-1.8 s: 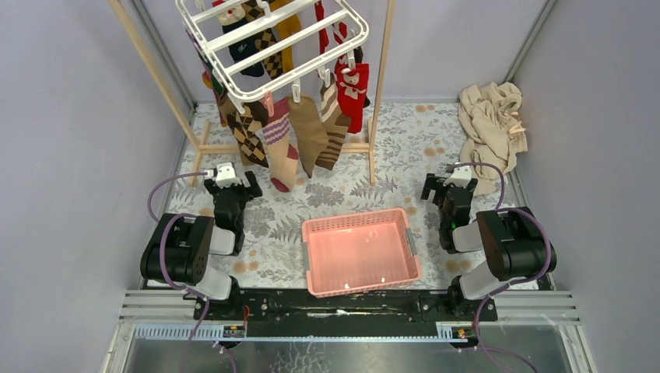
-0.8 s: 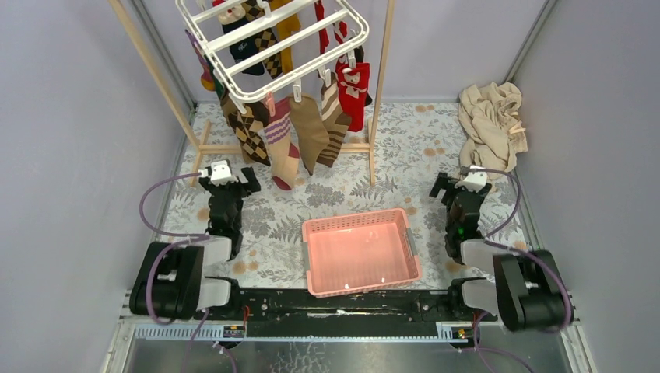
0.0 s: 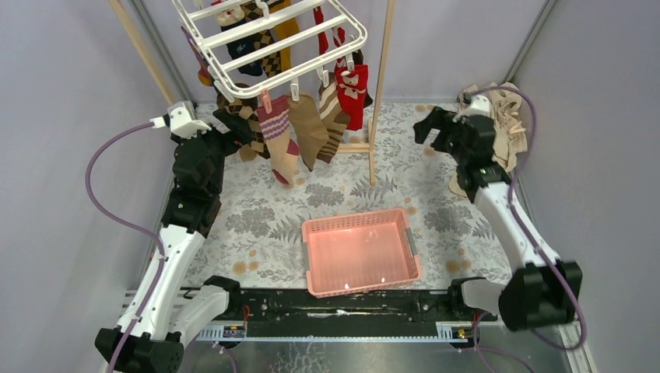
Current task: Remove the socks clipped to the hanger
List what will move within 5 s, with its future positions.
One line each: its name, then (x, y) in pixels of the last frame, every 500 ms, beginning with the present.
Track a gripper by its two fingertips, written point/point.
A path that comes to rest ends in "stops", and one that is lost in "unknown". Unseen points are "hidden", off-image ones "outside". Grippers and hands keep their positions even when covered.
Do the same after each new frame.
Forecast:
pink plastic basket: (361, 252) (361, 252) (361, 252) (361, 252) (361, 252) (361, 252) (360, 239) (359, 221) stops
robot's left gripper: (217, 126)/(244, 113) (221, 147)/(247, 132) (231, 161)/(256, 148) (246, 172)/(269, 161) (241, 180)/(264, 169) (240, 185)/(264, 174) (240, 187)/(263, 175) (240, 188)/(264, 176) (246, 192)/(269, 181) (255, 191)/(276, 181) (241, 191)/(263, 178)
robot's right gripper: (415, 126)/(442, 132) (378, 157)/(404, 158) (388, 179)/(410, 186) (378, 185)/(402, 187) (360, 215)/(384, 203) (352, 239)/(376, 232) (351, 215)/(377, 214) (361, 193)/(388, 196) (357, 179)/(382, 178) (342, 190)/(361, 184) (301, 201)/(315, 194)

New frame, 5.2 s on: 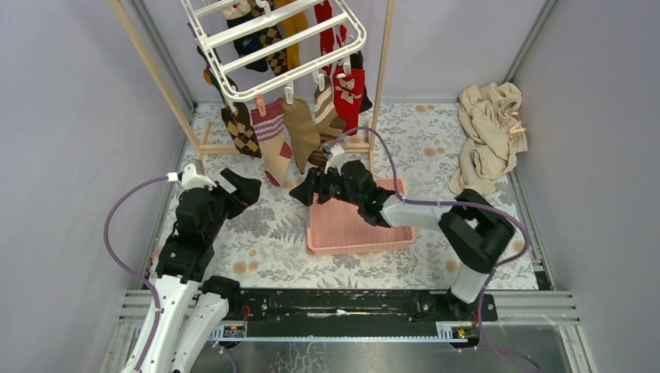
beige sock with purple stripes: (272, 143) (272, 144) (276, 149) (287, 146) (299, 142) (313, 136) (326, 132) (331, 130) (336, 130) (347, 134) (348, 134)
plain brown sock: (301, 131) (298, 129) (298, 132) (304, 130) (310, 128) (314, 128) (320, 129) (324, 125) (328, 121) (333, 126) (338, 122)
robot's left gripper: (239, 194)/(261, 181) (237, 195)/(259, 182) (240, 192)/(262, 180) (242, 174)/(264, 165) (250, 149)/(270, 142) (271, 129)/(288, 127) (288, 106)/(309, 106) (279, 96)/(305, 95) (285, 109)/(310, 109) (298, 113)/(326, 113) (290, 112)/(319, 112)
robot's right gripper: (291, 192)/(304, 185) (271, 169)/(283, 163) (281, 179)/(282, 179) (306, 170)/(307, 169) (319, 163)/(320, 163) (331, 154)/(331, 153) (345, 147)/(345, 147) (351, 145)/(351, 145) (354, 145)/(354, 145) (359, 150)/(359, 149) (363, 152)/(363, 152)

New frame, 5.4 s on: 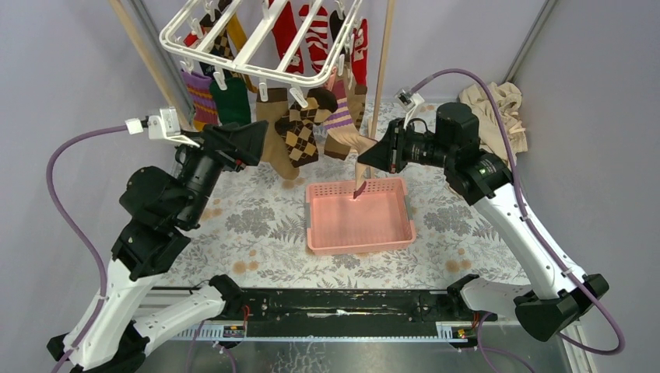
beige sock with purple stripes: (349, 134) (341, 124) (335, 123) (320, 137) (302, 136) (296, 144) (273, 141) (273, 146) (274, 150) (299, 145) (324, 141)
plain brown sock: (342, 119) (345, 115) (348, 112) (338, 114) (325, 115) (321, 124) (301, 131) (296, 131) (292, 132) (298, 131) (305, 130)
white clip hanger: (266, 21) (264, 21) (263, 21) (264, 24) (263, 29) (270, 33) stops
robot's left gripper: (243, 123)/(270, 120) (254, 141)/(282, 137) (252, 145)/(279, 141) (252, 149)/(279, 144) (249, 152)/(276, 148) (254, 155)/(281, 152) (257, 160)/(284, 157) (255, 155)/(282, 152) (248, 151)/(277, 149) (259, 124)/(291, 124) (270, 115)/(302, 115)
robot's right gripper: (360, 157)/(360, 157) (355, 156)/(369, 147) (337, 146)/(347, 137) (310, 147)/(317, 138) (297, 147)/(300, 145) (308, 144)/(308, 143) (290, 168)/(301, 158) (265, 173)/(274, 164) (268, 174)/(268, 174) (292, 164)/(292, 164) (321, 157)/(321, 157)

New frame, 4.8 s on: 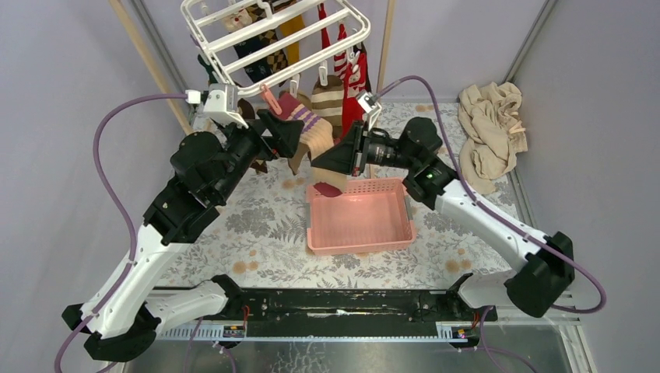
beige sock with purple stripes: (317, 141) (333, 141) (347, 141) (346, 144) (344, 148) (344, 153) stops
plain brown sock: (302, 131) (314, 124) (328, 117) (329, 117) (330, 117) (329, 120) (333, 119) (339, 115) stops
white clip hanger: (274, 31) (271, 26) (267, 21) (267, 22) (267, 22) (268, 25) (268, 25) (265, 23) stops
robot's left gripper: (271, 120)/(303, 120) (274, 106)/(305, 105) (294, 105)/(322, 102) (304, 103)/(329, 98) (296, 101)/(320, 97) (303, 104)/(326, 99) (309, 103)/(332, 97) (308, 97)/(330, 89) (316, 99)/(336, 92) (317, 96)/(335, 89) (322, 95)/(336, 90)
robot's right gripper: (312, 161)/(312, 161) (326, 154)/(326, 154) (336, 150)/(336, 150) (338, 153)/(338, 153) (334, 157)/(334, 157) (332, 166)/(332, 166) (339, 174)/(339, 174) (339, 182)/(339, 182) (340, 185)/(340, 185) stops

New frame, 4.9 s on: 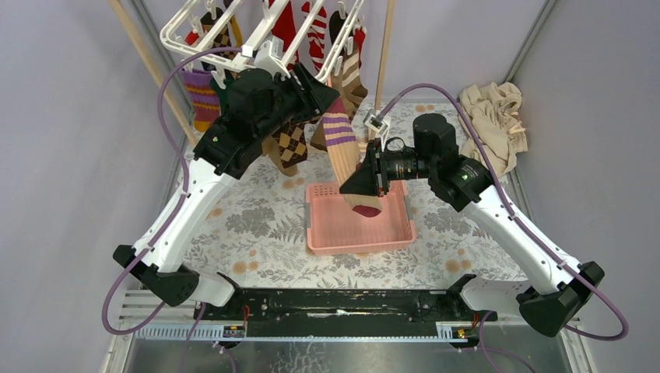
beige sock with purple stripes: (347, 158) (346, 158) (341, 157) (331, 155) (306, 147) (270, 139) (281, 141) (294, 142) stops
plain brown sock: (338, 112) (345, 111) (339, 115) (328, 119) (315, 123) (307, 129) (313, 127) (316, 125) (313, 123) (318, 126) (326, 132)
robot's left gripper: (322, 95)/(336, 90) (323, 92)/(332, 89) (318, 94)/(324, 91) (280, 104)/(301, 95) (258, 110)/(281, 101) (247, 125)/(270, 116) (249, 137)/(271, 129) (252, 143)/(274, 136) (252, 147)/(273, 141) (252, 150)/(272, 144) (260, 159)/(279, 155)
robot's right gripper: (341, 188)/(341, 188) (341, 191)/(341, 191) (341, 190)/(341, 190) (335, 181)/(335, 181) (312, 179)/(318, 173) (323, 175)/(334, 164) (326, 161)/(333, 155) (316, 152)/(321, 148) (305, 147)/(309, 144) (320, 138)/(320, 138) (326, 139)/(326, 139)

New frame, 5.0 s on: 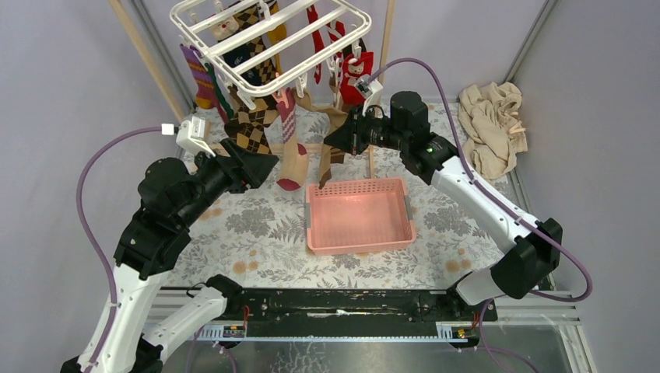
plain brown sock: (327, 132) (317, 131) (311, 130) (309, 130) (309, 129) (310, 131) (306, 134) stops
robot's left gripper: (261, 159)/(280, 156) (275, 165)/(292, 165) (290, 169)/(306, 169) (298, 168)/(316, 172) (300, 162)/(311, 163) (304, 160)/(304, 160) (299, 165)/(299, 165) (297, 169)/(297, 169) (292, 170)/(292, 170) stops
robot's right gripper: (325, 140)/(325, 140) (312, 136)/(312, 136) (304, 127)/(304, 127) (302, 132)/(302, 132) (303, 135)/(303, 135) (306, 144)/(306, 144) (307, 154)/(309, 153) (319, 133)/(331, 126) (317, 92)/(328, 83) (308, 87)/(318, 77) (302, 80)/(311, 71)

